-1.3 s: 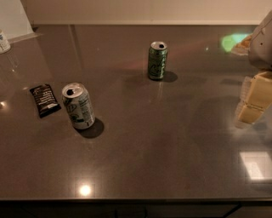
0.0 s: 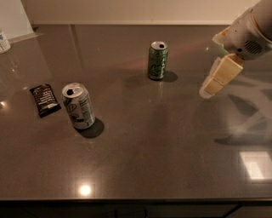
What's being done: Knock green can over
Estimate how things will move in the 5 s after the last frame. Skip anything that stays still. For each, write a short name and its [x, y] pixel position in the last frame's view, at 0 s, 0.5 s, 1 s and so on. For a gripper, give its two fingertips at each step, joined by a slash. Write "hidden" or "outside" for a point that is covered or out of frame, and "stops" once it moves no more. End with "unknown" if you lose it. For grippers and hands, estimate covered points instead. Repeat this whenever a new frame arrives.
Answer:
green soda can: [158, 61] [158, 61] [158, 61] [158, 61] [158, 61] [158, 61] [158, 61] [161, 58] [166, 60] [172, 65] [178, 74]
robot gripper: [203, 95]/[213, 40] [188, 86]/[202, 39] [173, 77]/[191, 38] [163, 74]/[182, 40] [156, 72]/[174, 42] [151, 71]/[166, 44] [147, 65]/[156, 49] [151, 60]/[160, 48] [157, 62]/[163, 50] [162, 69]/[168, 55] [169, 80]/[173, 65]

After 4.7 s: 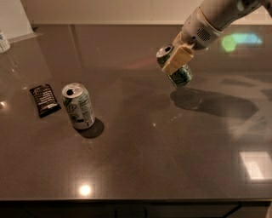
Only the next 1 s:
green soda can: [174, 66] [178, 76] [178, 83]
robot gripper: [164, 71]/[169, 57] [170, 83]/[173, 67] [171, 90]/[173, 75]

